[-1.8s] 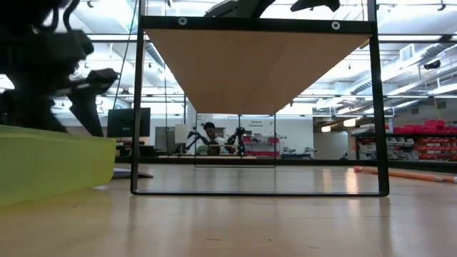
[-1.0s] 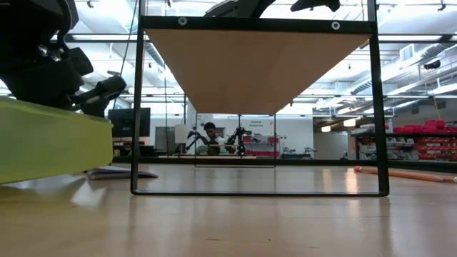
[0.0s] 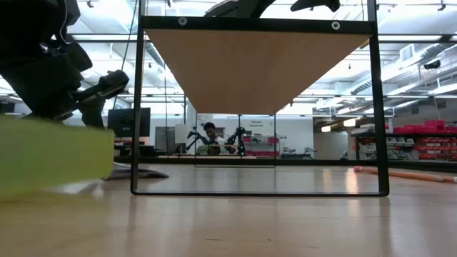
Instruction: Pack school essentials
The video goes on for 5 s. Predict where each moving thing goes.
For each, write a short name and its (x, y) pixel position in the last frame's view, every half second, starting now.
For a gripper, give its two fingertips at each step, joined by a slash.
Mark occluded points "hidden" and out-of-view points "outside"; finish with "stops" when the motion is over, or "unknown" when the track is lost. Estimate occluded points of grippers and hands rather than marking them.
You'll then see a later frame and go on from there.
purple sticky note pad: (131, 173) (134, 173) (137, 173) (139, 173) (142, 174) (150, 174) (153, 174) (155, 174) (161, 173) stops
robot's left gripper: (113, 154)/(100, 163) (120, 149)/(109, 157) (117, 153)/(104, 162) (124, 153)/(103, 167) (132, 163)/(112, 176) (124, 169)/(115, 175) (134, 162)/(126, 168) (139, 158)/(123, 170) (145, 160)/(132, 171) (153, 151)/(142, 162) (148, 156)/(136, 167)

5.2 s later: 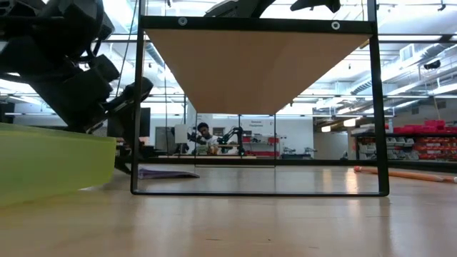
purple sticky note pad: (164, 173) (167, 172) (170, 170) (172, 167) (160, 150) (140, 105) (110, 61) (59, 61) (7, 61) (10, 73) (12, 84)
robot's left gripper: (147, 159)/(132, 172) (161, 144)/(155, 151) (159, 152)/(152, 158) (154, 156)/(152, 157) (152, 125)/(152, 126) (134, 83)/(134, 83) (99, 15)/(98, 15) outside outside outside outside

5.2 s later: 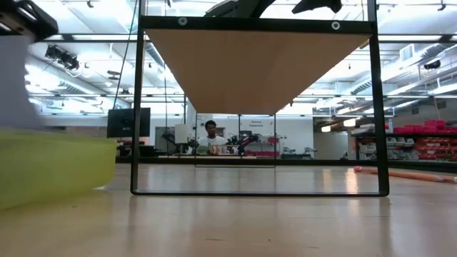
robot's left gripper: outside outside (9, 86)/outside (38, 112)/(39, 110) (84, 123)/(81, 122) (92, 133)/(94, 132) (78, 140)/(93, 143) (90, 148)/(108, 150) (93, 158)/(112, 157) (91, 160)/(99, 154) (77, 134)/(85, 131)
robot's right gripper: outside/(292, 11) outside/(291, 10) outside/(291, 9) outside/(289, 6) outside/(289, 6) outside/(290, 7) outside/(287, 4) outside/(288, 5) outside/(293, 7) outside/(292, 4) outside/(290, 1)

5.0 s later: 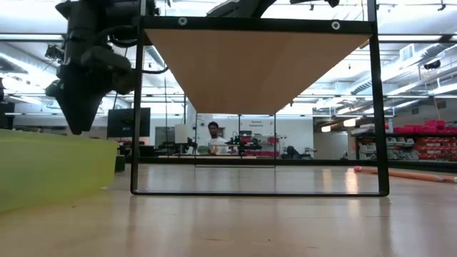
green and yellow crayon box: (94, 164) (94, 164) (94, 164) (94, 164) (94, 164) hidden (96, 116) (88, 89) (37, 71) (29, 130) (21, 136)
robot's left gripper: (77, 134)/(85, 131) (64, 135)/(103, 132) (65, 149)/(112, 149) (65, 154)/(114, 154) (57, 174)/(106, 173) (64, 168)/(101, 167) (82, 139)/(116, 137) (76, 103)/(118, 94) outside/(48, 69) outside/(1, 123) outside
robot's right gripper: outside/(290, 1) outside outside outside outside outside outside outside outside stops

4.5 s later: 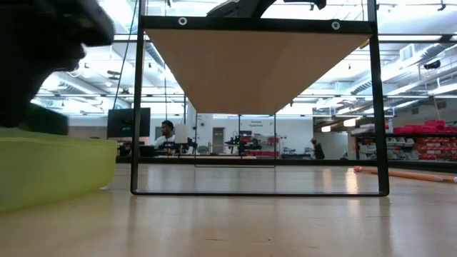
green and yellow crayon box: (29, 130) (21, 136) (14, 142) stops
robot's left gripper: outside/(1, 123) outside outside/(38, 120) (39, 122)/(64, 129) (47, 145)/(17, 147) (49, 147)/(16, 144) (59, 157)/(25, 158) (53, 175)/(22, 179) (41, 181)/(25, 184) (41, 174)/(31, 176) (73, 117)/(63, 115)

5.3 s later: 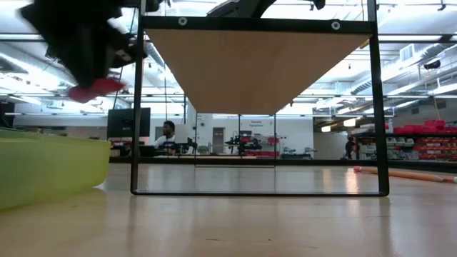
pink eraser: (96, 89) (65, 118) hidden hidden hidden hidden hidden hidden hidden hidden hidden
robot's left gripper: (98, 93)/(88, 89) (75, 119)/(60, 116) (81, 129)/(42, 122) (70, 125)/(28, 117) (75, 100)/(59, 99) (112, 80)/(108, 80) (107, 78)/(105, 78) (96, 76)/(96, 76) (101, 72)/(101, 72) (100, 70)/(100, 70) (97, 72)/(97, 72)
robot's right gripper: outside outside outside outside (298, 1)/(299, 16) (314, 49)/(319, 61) (338, 101)/(348, 108) (347, 133)/(361, 138) (358, 158)/(369, 159) (347, 164)/(356, 164) (349, 169)/(357, 169)

